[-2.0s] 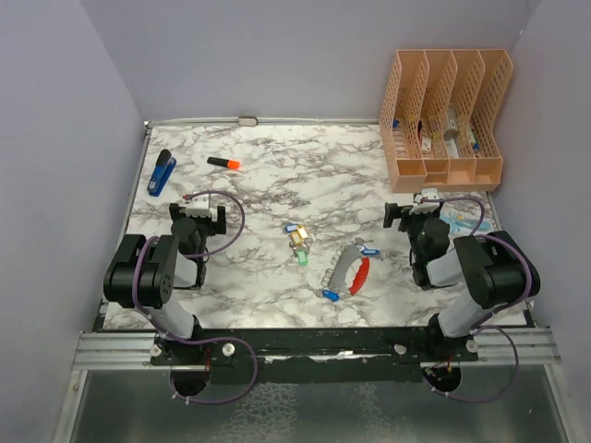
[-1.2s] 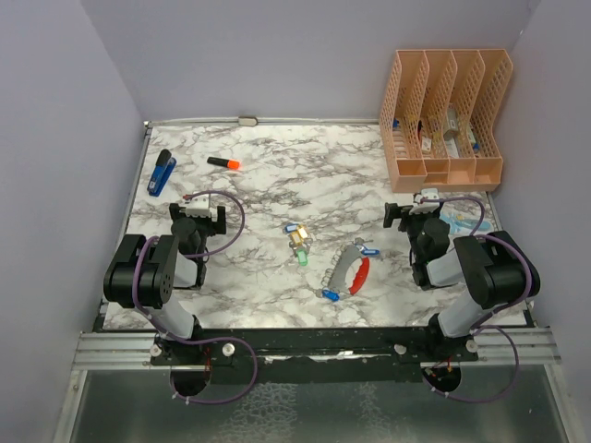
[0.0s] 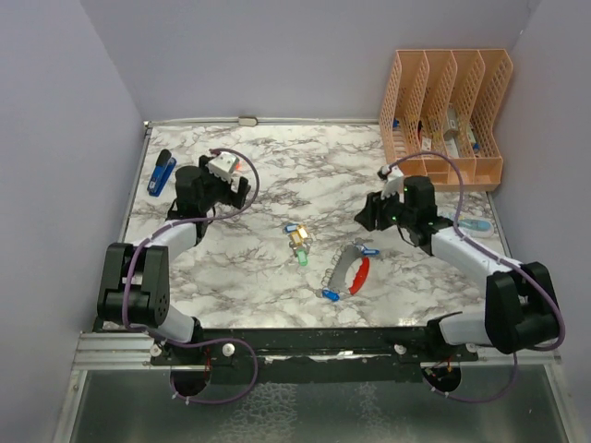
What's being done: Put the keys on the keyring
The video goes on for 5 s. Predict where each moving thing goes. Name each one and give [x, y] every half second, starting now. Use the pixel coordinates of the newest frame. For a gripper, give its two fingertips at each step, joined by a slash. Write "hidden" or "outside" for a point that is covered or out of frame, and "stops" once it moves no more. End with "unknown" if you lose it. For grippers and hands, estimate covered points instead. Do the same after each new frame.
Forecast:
metal keyring holder with red handle: [348, 269] [348, 269] [348, 269] [348, 269] [348, 270] [349, 270] [349, 270] [349, 269] [338, 266] [327, 263] [327, 258]
robot's left gripper: [224, 172]/[249, 186] [249, 181]/[270, 200] [250, 183]/[272, 202] [260, 190]/[279, 211] [261, 192]/[279, 213] [261, 191]/[279, 213] [261, 191]/[279, 213] [261, 191]/[279, 213] [269, 193]/[285, 218] [271, 194]/[283, 221] [275, 191]/[280, 219]
robot's right gripper: [356, 217]/[365, 213] [345, 236]/[350, 233] [340, 248]/[343, 247] [340, 257]/[343, 255] [338, 255]/[340, 253] [338, 257]/[340, 256] [339, 258]/[340, 257] [340, 256]/[341, 255] [337, 239]/[337, 239] [331, 248]/[331, 247] [334, 245]/[334, 244]

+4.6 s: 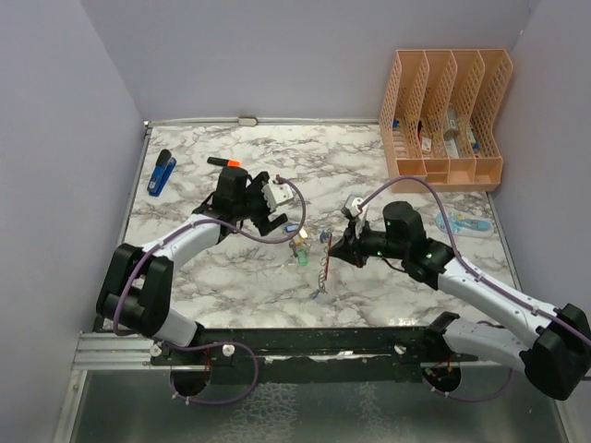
metal keyring holder with red handle: [325, 263] [327, 257] [329, 251] [331, 245] [331, 246] [330, 248] stops
robot's left gripper: [271, 194]/[283, 221] [276, 188]/[281, 217] [272, 204]/[271, 231] [277, 203]/[270, 222] [285, 214]/[279, 227] [287, 217]/[283, 226] [289, 224]/[286, 229] [288, 229]/[287, 229] stops
robot's right gripper: [329, 251]/[329, 250] [334, 242]/[335, 241] [338, 230]/[338, 229] [339, 226]/[339, 226] [339, 228]/[339, 227] stops

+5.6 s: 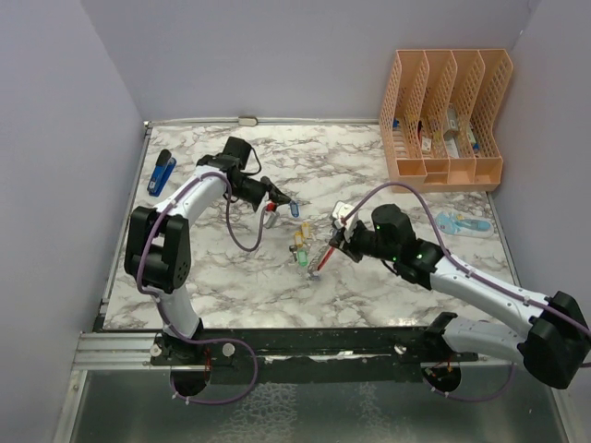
metal keyring holder with red handle: [321, 257] [309, 256] [301, 250] [293, 247] [288, 248] [289, 249] [290, 250] [291, 250] [298, 249] [305, 257] [305, 261]
key with blue tag: [295, 209] [292, 216] [294, 226] [295, 231] [295, 231] [295, 232] [295, 234] [294, 236] [290, 239] [294, 232] [299, 222]
robot's left gripper: [290, 201]/[290, 202] [291, 209]/[291, 209] [292, 224]/[292, 225] [293, 226]/[293, 226] [293, 228]/[293, 228] [293, 230]/[292, 231] [292, 233]/[291, 233] [290, 235]/[290, 235] [288, 237]/[288, 238] [292, 228]/[292, 228] [294, 216]/[294, 217]
robot's right gripper: [329, 242]/[329, 241] [316, 243]/[317, 242] [305, 236]/[305, 235] [296, 230]/[296, 229] [296, 234]/[296, 233] [295, 234]/[295, 234] [295, 235]/[296, 234] [296, 234]/[297, 233] [298, 230]/[298, 230] [303, 244]/[303, 243] [306, 244]/[306, 243]

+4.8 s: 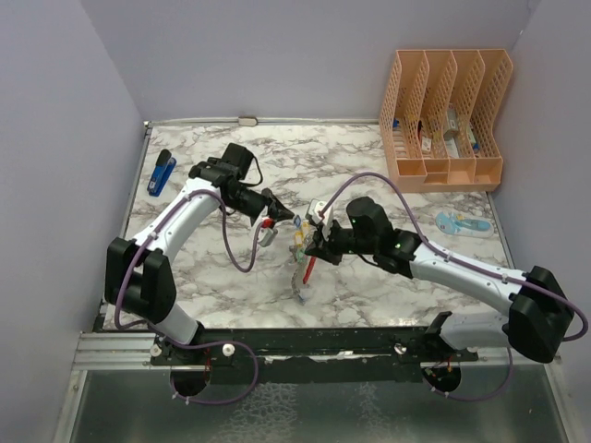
metal keyring holder with red handle: [305, 265] [306, 253] [298, 245] stops
robot's left gripper: [293, 216]/[293, 217] [299, 222]/[299, 223] [302, 224]/[302, 224] [302, 221]/[302, 221] [301, 222]/[301, 222] [300, 226]/[300, 226] [301, 225]/[301, 225] stops
robot's right gripper: [305, 251]/[306, 250] [309, 235]/[309, 234] [305, 229]/[306, 228] stops

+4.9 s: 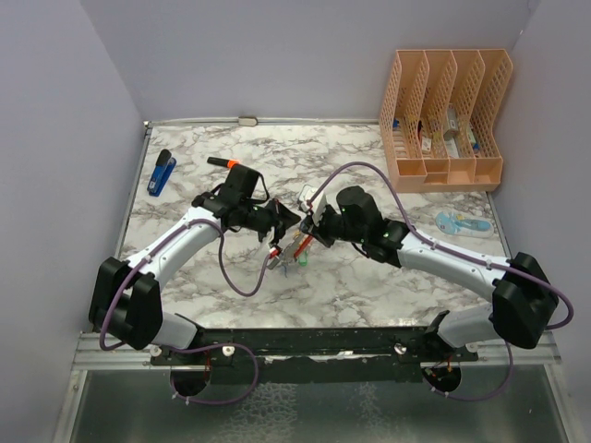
metal keyring holder with red handle: [296, 245] [298, 242] [298, 242] [298, 242] [300, 242] [302, 243] [301, 242] [303, 242] [305, 240] [307, 237] [308, 229]
key with blue tag: [305, 225] [305, 223] [305, 223] [305, 223] [306, 224] [306, 224] [305, 225] [305, 224] [307, 222] [308, 220] [310, 212]
robot's left gripper: [300, 220]/[300, 221] [300, 221]/[300, 221] [301, 221]/[300, 222] [300, 222]/[300, 222] [300, 223]/[300, 223] [300, 224]/[300, 224] [300, 226]/[300, 226] [301, 224]/[301, 224] [303, 224]/[302, 224] [305, 217]/[305, 217] [307, 210]/[306, 211]
robot's right gripper: [303, 228]/[303, 227] [303, 225]/[304, 224] [304, 224]/[305, 223] [304, 224]/[304, 223] [304, 224]/[305, 223] [304, 226]/[304, 225] [303, 220]/[303, 219] [303, 220]/[304, 219] [306, 219]/[306, 218] [311, 210]/[311, 209] [312, 203]/[312, 202]

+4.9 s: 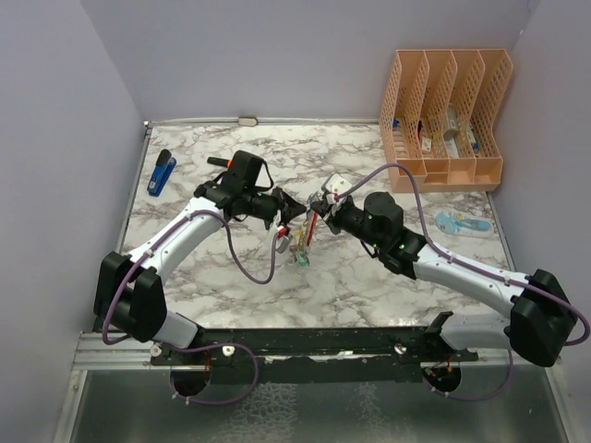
robot's left gripper: [307, 211]/[306, 211] [307, 207]/[307, 208] [308, 206]/[307, 208] [308, 206]/[306, 211] [310, 202]/[305, 214] [314, 182]/[312, 201] [316, 188]/[316, 208] [317, 188]/[318, 209] [316, 195]/[317, 215] stops

